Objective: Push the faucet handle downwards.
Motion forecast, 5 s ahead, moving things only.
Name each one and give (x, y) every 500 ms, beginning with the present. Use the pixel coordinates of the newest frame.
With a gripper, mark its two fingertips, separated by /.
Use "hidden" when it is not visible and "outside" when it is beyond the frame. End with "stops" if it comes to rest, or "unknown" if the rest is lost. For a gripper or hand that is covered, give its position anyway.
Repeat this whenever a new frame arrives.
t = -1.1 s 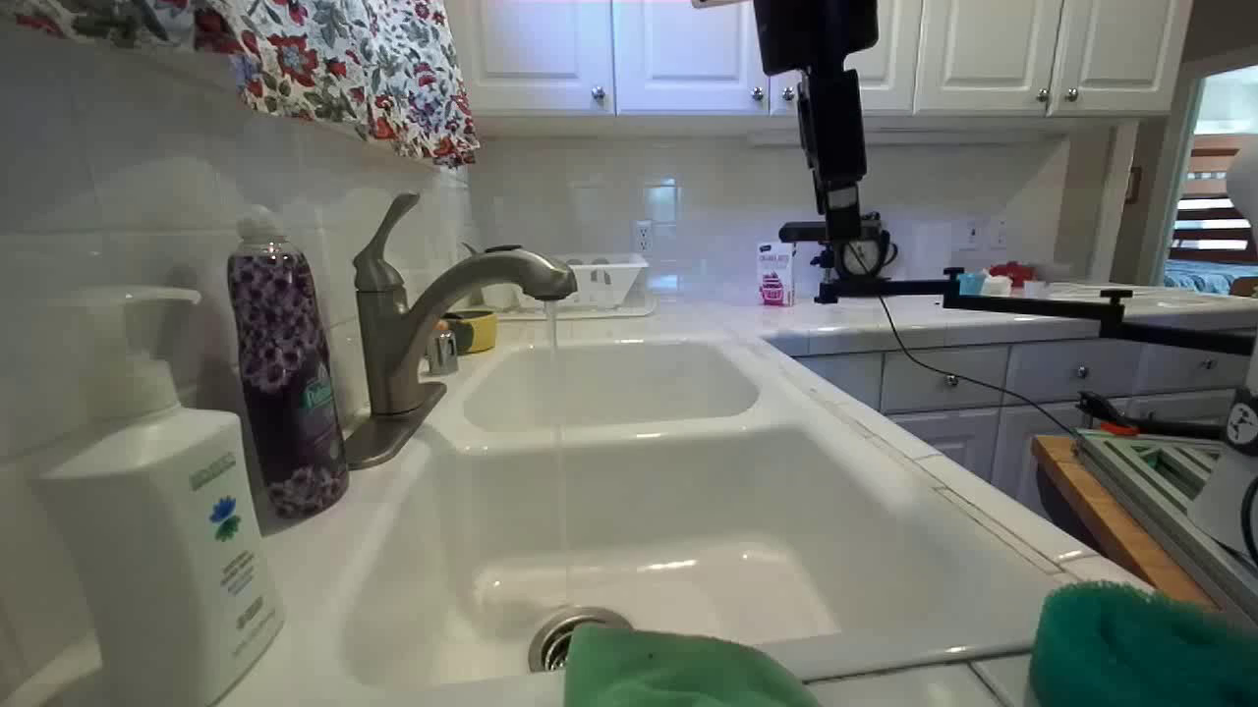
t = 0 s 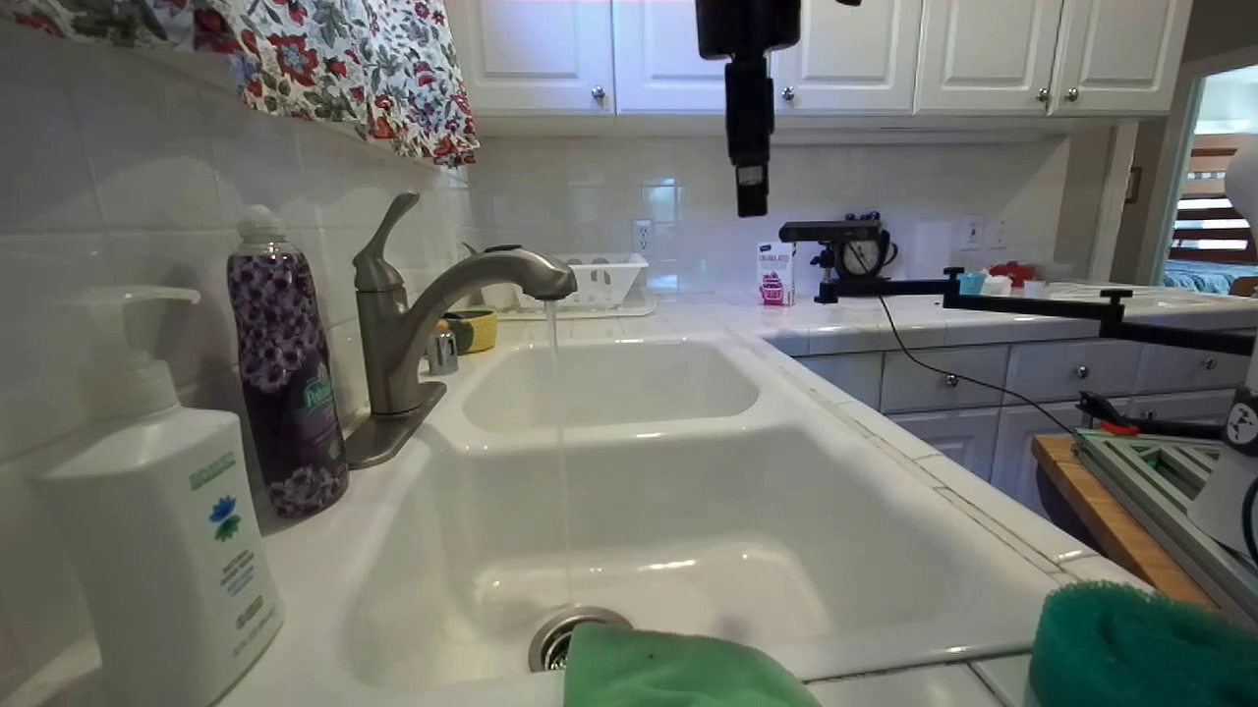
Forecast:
gripper: (754, 197)/(751, 216) (662, 166)/(641, 174) (593, 156)/(561, 162) (561, 150)/(523, 154) (543, 152)/(512, 160) (475, 162)/(465, 189) (420, 129)/(427, 173) (402, 133)/(423, 183) (403, 132)/(428, 184) (396, 156)/(426, 209) (398, 166)/(434, 220)

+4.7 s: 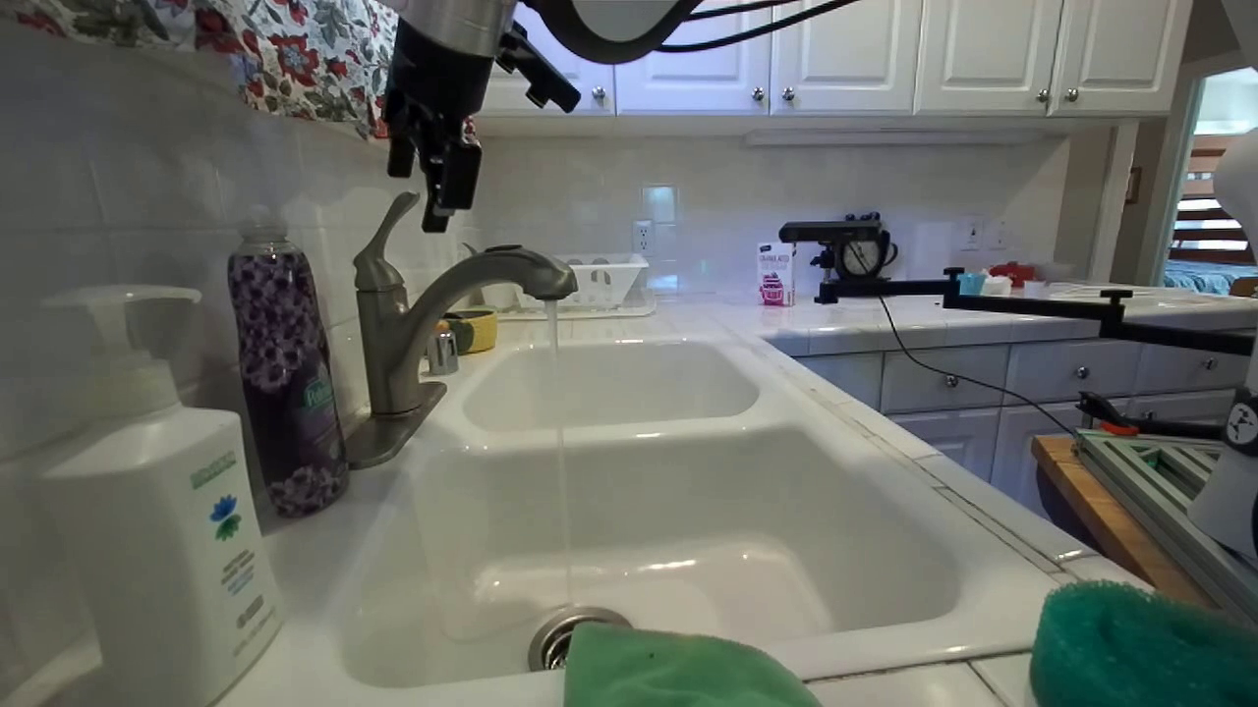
gripper: (396, 172)/(429, 226) (402, 162)/(440, 217) (406, 165)/(441, 212) (393, 171)/(427, 217) (395, 187)/(413, 210) (396, 192)/(405, 204) (397, 193)/(406, 205) (405, 199)/(413, 211) (413, 206)/(421, 218) (413, 207)/(422, 219) (420, 224)/(457, 264)

